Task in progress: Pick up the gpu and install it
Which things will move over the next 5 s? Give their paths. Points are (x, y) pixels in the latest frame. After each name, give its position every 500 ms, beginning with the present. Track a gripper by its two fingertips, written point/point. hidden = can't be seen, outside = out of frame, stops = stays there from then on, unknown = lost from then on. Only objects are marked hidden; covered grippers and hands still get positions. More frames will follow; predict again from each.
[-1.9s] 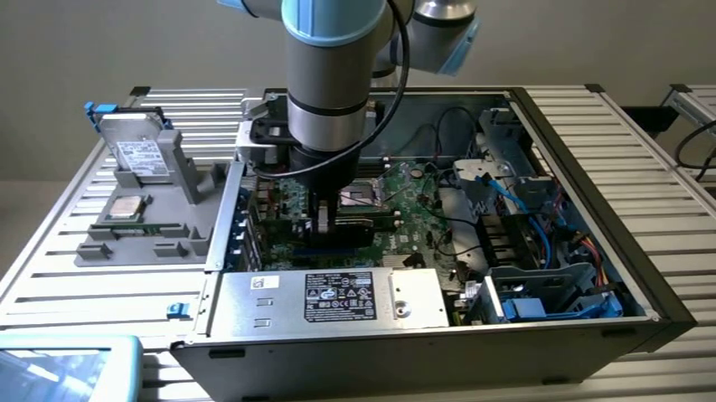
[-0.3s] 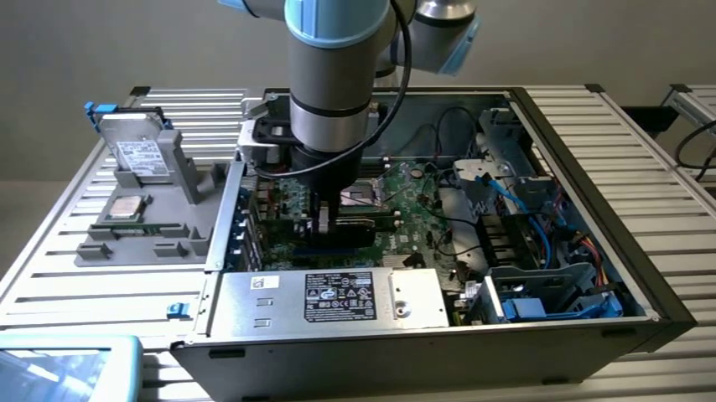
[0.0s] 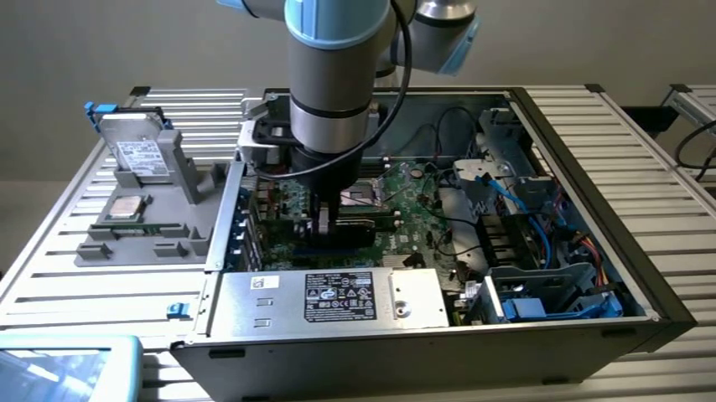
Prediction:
black graphics card: (317, 233) (317, 234) (317, 234) (318, 234) (320, 234) (323, 233) (326, 231) (329, 230) stops
gripper: (324, 231)/(323, 242) (324, 232)/(324, 243) (325, 231)/(324, 242) (324, 231)/(324, 242) (326, 231)/(325, 243) (327, 229)/(326, 240) (330, 224)/(329, 236) (334, 220)/(333, 232) (337, 223)/(337, 234) stops

